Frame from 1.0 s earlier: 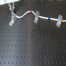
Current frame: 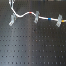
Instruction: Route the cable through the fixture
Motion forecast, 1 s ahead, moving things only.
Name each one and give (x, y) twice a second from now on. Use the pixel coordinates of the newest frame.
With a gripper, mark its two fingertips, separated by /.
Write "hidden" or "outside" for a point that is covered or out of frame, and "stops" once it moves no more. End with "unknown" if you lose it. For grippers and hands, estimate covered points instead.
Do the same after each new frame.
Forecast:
robot gripper: (11, 9)/(13, 8) (10, 10)/(11, 10) (10, 13)/(12, 12)

